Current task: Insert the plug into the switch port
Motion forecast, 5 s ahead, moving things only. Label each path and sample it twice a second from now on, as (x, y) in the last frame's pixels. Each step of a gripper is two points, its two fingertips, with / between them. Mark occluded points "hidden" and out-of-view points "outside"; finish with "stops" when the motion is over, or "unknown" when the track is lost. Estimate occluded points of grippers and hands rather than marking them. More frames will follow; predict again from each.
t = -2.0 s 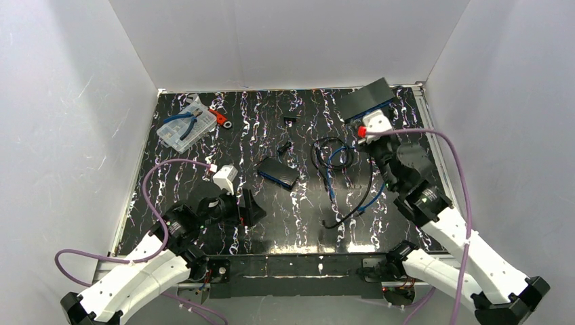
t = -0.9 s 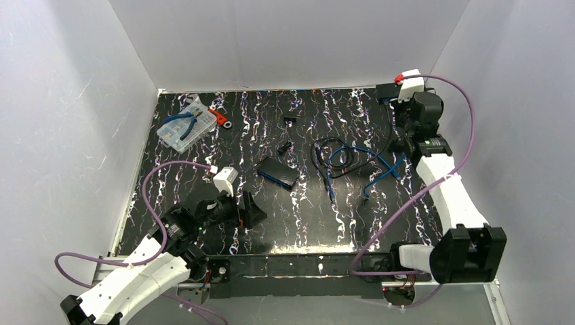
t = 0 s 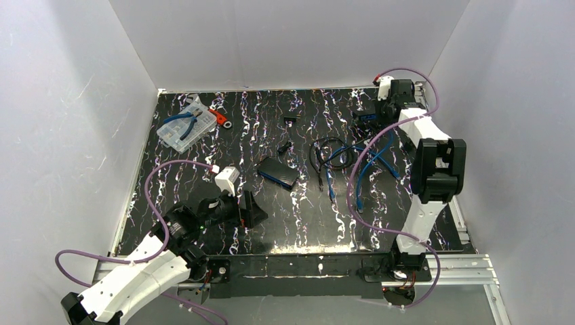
robot's left gripper: (248, 211)/(268, 216) (248, 211)/(268, 216) (247, 211)/(268, 215) (250, 224)/(272, 225) (251, 205)/(272, 206) (239, 199)/(261, 200) (236, 199)/(259, 200) stops
robot's right gripper: (379, 119)/(379, 119) (377, 125)/(389, 124) (379, 106)/(396, 108) (376, 118)/(394, 118) (368, 121)/(385, 122) (336, 138)/(352, 136) (305, 137)/(321, 133) (286, 137)/(303, 136) (278, 140)/(296, 141) (274, 143)/(292, 146) (274, 142)/(290, 146)

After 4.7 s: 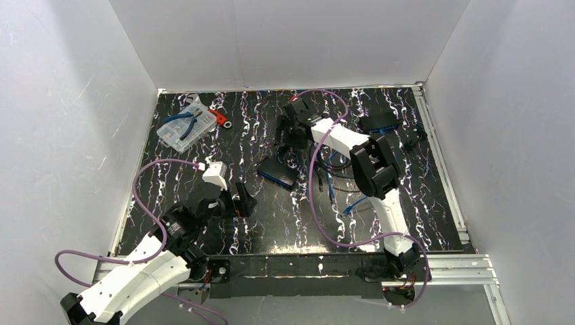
black power adapter with thin cord and plug: (287, 134) (287, 135) (287, 136) (286, 136) (285, 136) (286, 138) (282, 143) (277, 150) (273, 158) stops
robot's left gripper: (233, 200)/(256, 201) (233, 201)/(256, 201) (233, 202)/(256, 202) (231, 198)/(254, 199) (233, 200)/(255, 203) (245, 199)/(264, 207) (257, 195)/(273, 209) (262, 194)/(275, 210) (267, 196)/(275, 211) (270, 200)/(274, 208) (272, 203)/(274, 206)
robot's right gripper: (274, 143)/(292, 146) (275, 142)/(290, 146) (283, 144)/(283, 144) (280, 146)/(280, 146) (279, 131)/(279, 131) (283, 133)/(283, 133) (282, 134)/(282, 134) (277, 143)/(277, 143) stops

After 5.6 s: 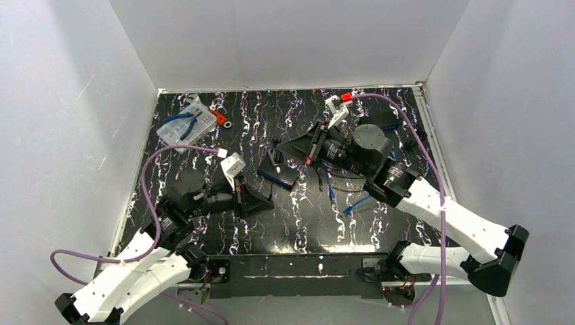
black power adapter with thin cord and plug: (276, 159) (290, 178) (299, 195) (302, 206) (303, 209) (304, 215) stops
robot's left gripper: (274, 204)/(274, 205) (275, 206)/(275, 206) (279, 213)/(279, 213) (283, 226)/(283, 226) (282, 232)/(283, 232) (282, 238)/(282, 238) (281, 244)/(281, 244) stops
robot's right gripper: (279, 145)/(279, 145) (282, 147)/(282, 147) (295, 168)/(295, 168) (305, 196)/(305, 196) (309, 201)/(319, 199) (304, 213)/(309, 200) (296, 241)/(291, 223) (289, 243)/(284, 232) (287, 244)/(283, 235) (285, 243)/(282, 238) (281, 243)/(280, 241)

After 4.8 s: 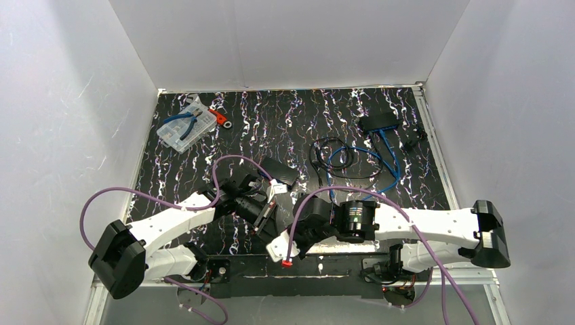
black power adapter with thin cord and plug: (305, 218) (305, 218) (309, 222) (323, 212) (334, 195) (343, 188) (338, 194) (330, 200) (332, 196) (336, 191) (337, 194)
robot's left gripper: (281, 248)/(281, 248) (278, 245)/(282, 246) (265, 212)/(283, 218) (254, 190)/(278, 194) (253, 188)/(277, 192) (254, 187)/(278, 191) (250, 182)/(275, 183) (251, 175)/(275, 175) (258, 165)/(279, 166) (266, 164)/(286, 166) (266, 173)/(284, 174)
robot's right gripper: (281, 243)/(280, 241) (281, 240)/(281, 240) (299, 222)/(299, 222) (327, 178)/(327, 178) (353, 136)/(353, 136) (355, 133)/(355, 133) (325, 171)/(325, 171) (312, 178)/(312, 178) (309, 164)/(309, 164) (302, 167)/(302, 167) (299, 177)/(299, 177)

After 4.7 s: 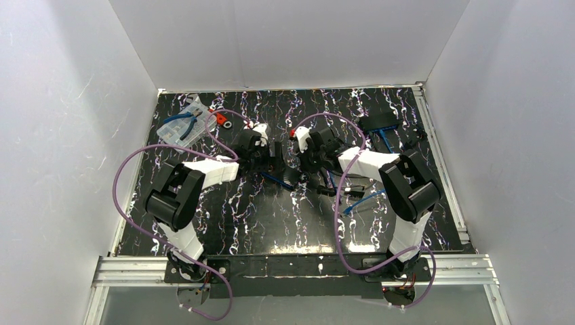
small black switch with blue ports: (281, 175) (279, 186) (277, 198) (276, 204) stops
black power adapter with thin cord and plug: (338, 189) (336, 197) (335, 204) (336, 210) (339, 209) (342, 204) stops
robot's left gripper: (266, 164)/(286, 166) (266, 173)/(284, 174) (260, 189)/(277, 189) (253, 201)/(269, 201) (251, 200)/(269, 201) (256, 198)/(273, 200) (258, 198)/(275, 201) (255, 194)/(272, 196) (259, 191)/(276, 194) stops
robot's right gripper: (302, 167)/(302, 167) (298, 178)/(298, 178) (293, 195)/(293, 195) (298, 196)/(298, 196) (311, 206)/(311, 206) (307, 215)/(307, 215) (303, 221)/(303, 221) (298, 224)/(298, 224) stops

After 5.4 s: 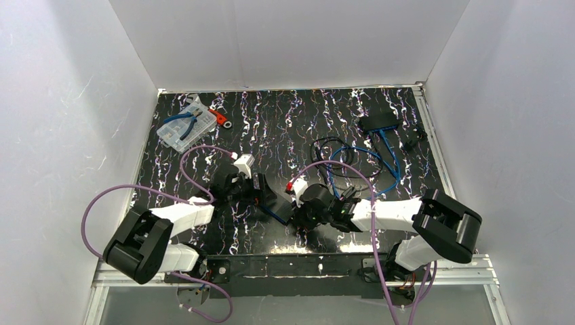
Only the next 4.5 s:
small black switch with blue ports: (278, 207) (278, 207) (278, 207) (278, 207) (277, 209) (276, 212) (274, 215) stops
black power adapter with thin cord and plug: (341, 200) (341, 200) (339, 201) (336, 205) (333, 210) (332, 212) stops
robot's left gripper: (261, 195)/(277, 197) (261, 197)/(274, 199) (262, 199)/(271, 200) (262, 199)/(271, 201) (262, 201)/(271, 202) (256, 212)/(269, 214) (251, 222)/(265, 220) (248, 220)/(267, 219) (250, 214)/(269, 213) (247, 207)/(267, 207)
robot's right gripper: (294, 221)/(294, 221) (295, 220)/(295, 220) (297, 218)/(297, 218) (297, 216)/(297, 216) (297, 216)/(297, 216) (296, 219)/(296, 218) (297, 207)/(305, 191) (324, 180)/(347, 175) (335, 183)/(359, 182) (336, 184)/(361, 186)

